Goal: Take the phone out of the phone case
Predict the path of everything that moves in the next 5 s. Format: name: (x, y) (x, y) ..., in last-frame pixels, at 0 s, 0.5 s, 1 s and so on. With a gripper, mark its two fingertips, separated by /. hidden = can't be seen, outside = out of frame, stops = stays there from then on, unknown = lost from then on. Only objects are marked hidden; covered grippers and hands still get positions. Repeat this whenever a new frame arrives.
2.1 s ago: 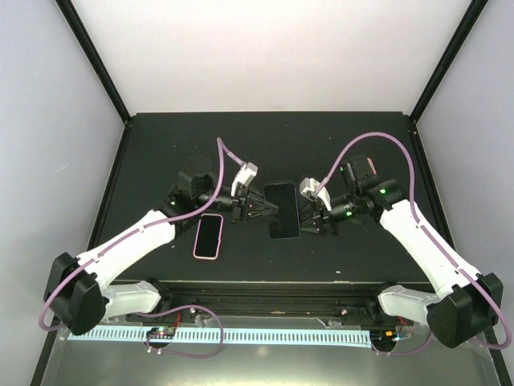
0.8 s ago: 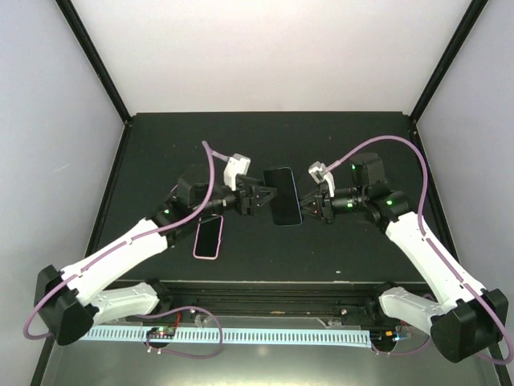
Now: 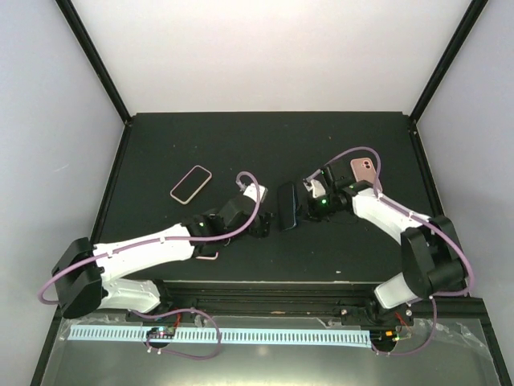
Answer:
dark phone with teal edge: (288, 206) (289, 204) (292, 206) (293, 207) (293, 206) (290, 205) (290, 204) (292, 202) (292, 199) (285, 193) hidden
black phone case: (288, 206) (291, 204) (294, 206) (294, 207) (294, 206) (292, 205) (292, 204) (294, 202) (295, 200) (295, 198) (312, 181)
left gripper: (273, 216)/(267, 231) (287, 214)/(282, 229) (294, 213)/(289, 229) (295, 213)/(290, 230) (298, 214)/(290, 232) (293, 214)/(287, 233) (292, 209)/(288, 224) (295, 203)/(292, 213) (294, 201)/(292, 209) (286, 196)/(286, 201) (264, 182)/(268, 187)
right gripper: (297, 216)/(296, 211) (295, 213)/(293, 207) (296, 215)/(294, 209) (297, 216)/(295, 209) (297, 215)/(296, 209) (295, 214)/(294, 208) (296, 213)/(294, 207) (297, 211)/(296, 205) (299, 209)/(297, 204) (299, 206)/(298, 202) (317, 192)/(318, 188)

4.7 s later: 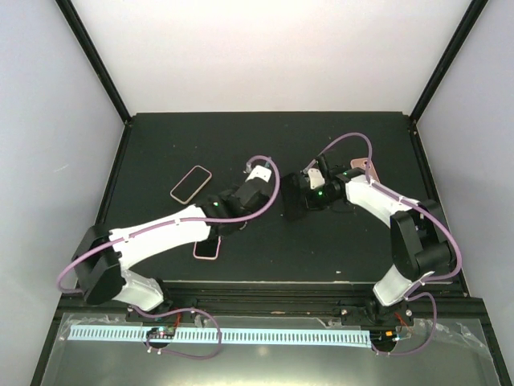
dark phone with teal edge: (261, 179) hidden (270, 179) (272, 181) (274, 183) stops
black phone case: (292, 196) (330, 167) (339, 163) (340, 163) (342, 163) (343, 167) (342, 174) (341, 181) (341, 185) stops
left gripper: (260, 183)/(264, 187) (268, 182)/(272, 186) (272, 182)/(277, 185) (274, 182)/(279, 186) (275, 182)/(281, 188) (271, 188)/(281, 201) (275, 204)/(275, 221) (264, 208)/(261, 228) (243, 206)/(241, 227) (223, 209)/(223, 229) (229, 210)/(228, 230)
right gripper: (298, 206)/(298, 201) (335, 180)/(336, 177) (346, 178)/(348, 175) (347, 177)/(348, 173) (348, 176)/(349, 172) (350, 177)/(351, 173) (350, 180)/(350, 176) (353, 182)/(352, 175) (351, 186)/(349, 179) (335, 198)/(334, 195) (335, 197)/(333, 194)

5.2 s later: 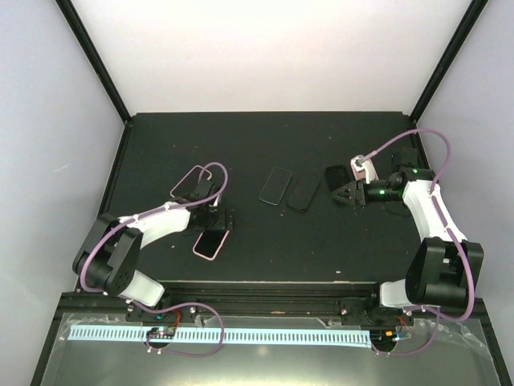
blue phone with black screen: (214, 237) (223, 243) (225, 240) (230, 235) (234, 231) (234, 231) (234, 231) (238, 206) (241, 183) (245, 176) (260, 176)
pink phone case: (214, 237) (223, 243) (225, 240) (230, 235) (234, 231) (234, 231) (234, 231) (238, 206) (241, 183) (245, 176) (260, 176)
left gripper: (232, 211)/(230, 230) (257, 222)/(254, 243) (229, 232)/(233, 251) (233, 214)/(230, 230) (249, 214)/(220, 224) (253, 219)/(218, 223) (252, 222)/(217, 220) (248, 196)/(231, 198) (245, 172)/(242, 178) (248, 166)/(246, 172) (257, 168)/(254, 175)
right gripper: (334, 196)/(333, 193) (333, 196)/(333, 193) (332, 198)/(331, 195) (332, 198)/(331, 195) (332, 198)/(331, 195) (331, 198)/(330, 195) (331, 199)/(330, 195) (311, 200)/(308, 195) (282, 198)/(277, 191) (258, 192)/(253, 186) (272, 193)/(270, 190)

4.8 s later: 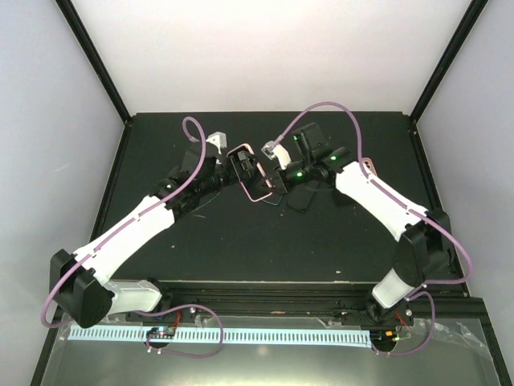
blue phone with black screen: (250, 173) (281, 182) (279, 189) (279, 189) (277, 191) (274, 197) (271, 203) (270, 205) (269, 203) (267, 199) (267, 205)
pink phone case: (250, 173) (281, 182) (279, 189) (279, 189) (277, 191) (274, 197) (271, 203) (270, 205) (269, 203) (267, 199) (267, 205)
left gripper: (254, 161)/(251, 167) (264, 183)/(262, 190) (272, 191)/(270, 195) (278, 191)/(275, 195) (277, 191)/(274, 195) (274, 197)/(271, 200) (271, 202)/(268, 205) (270, 204)/(267, 207) (268, 201)/(266, 204) (267, 196)/(264, 200) (266, 203)/(264, 206)
right gripper: (264, 191)/(259, 185) (289, 198)/(292, 200) (288, 203)/(291, 206) (286, 203)/(290, 206) (287, 208)/(289, 208) (289, 219)/(290, 213) (292, 231)/(290, 219) (292, 240)/(291, 225) (287, 233)/(288, 223) (287, 225)/(287, 215) (287, 228)/(286, 211)

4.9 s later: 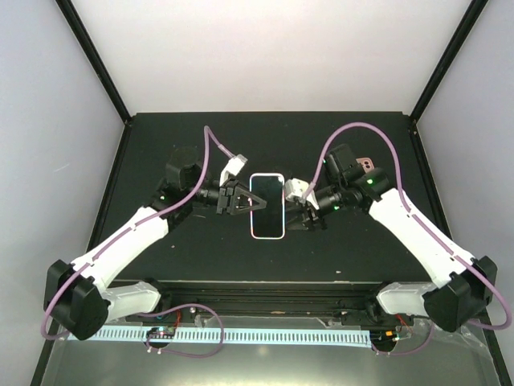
blue phone with black screen: (267, 206) (263, 201) (263, 201) (263, 201) (263, 199) (263, 199) (263, 191) (264, 184) (269, 184) (278, 191) (293, 203)
pink phone case: (267, 206) (263, 201) (263, 201) (263, 201) (263, 199) (263, 199) (263, 191) (264, 184) (269, 184) (278, 191) (294, 203)
left gripper: (267, 203)/(264, 207) (263, 200)/(260, 203) (263, 200)/(260, 203) (263, 199)/(260, 203) (263, 197)/(260, 200) (263, 197)/(261, 200) (263, 189)/(260, 193) (264, 184)/(261, 188) (272, 180)/(269, 184) (282, 186)/(278, 193) (289, 212)/(285, 228)
right gripper: (287, 228)/(286, 211) (287, 233)/(287, 215) (284, 229)/(284, 216) (283, 228)/(284, 219) (282, 226)/(284, 219) (283, 223)/(284, 215) (285, 212)/(284, 203) (288, 202)/(285, 192) (291, 197)/(287, 187) (295, 204)/(292, 195) (303, 214)/(302, 207)

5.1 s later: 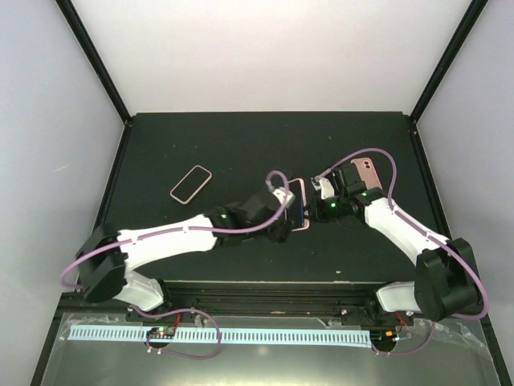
blue phone with black screen: (296, 205) (304, 211) (309, 211) (306, 208) (294, 194) (282, 180) (259, 173) (254, 172) (255, 173) (262, 178) (261, 183)
pink phone case: (297, 205) (306, 211) (311, 211) (310, 209) (311, 206) (313, 203) (317, 193) (321, 182) (322, 182) (326, 179) (336, 173)
left gripper: (291, 217)/(286, 235) (309, 223)/(303, 242) (315, 221)/(309, 238) (312, 212)/(309, 221) (297, 198)/(297, 205) (281, 184)/(285, 189) (257, 178)/(262, 182) (254, 178)/(259, 182) (255, 178)/(260, 181) (258, 181)/(266, 184) (255, 182)/(266, 190)
right gripper: (304, 216)/(304, 210) (313, 219)/(313, 213) (318, 219)/(317, 214) (317, 218)/(317, 213) (317, 215)/(318, 213) (316, 211)/(319, 212) (320, 201)/(323, 204) (324, 191)/(327, 194) (325, 191)/(328, 194) (329, 188)/(332, 191) (339, 182)/(342, 185)

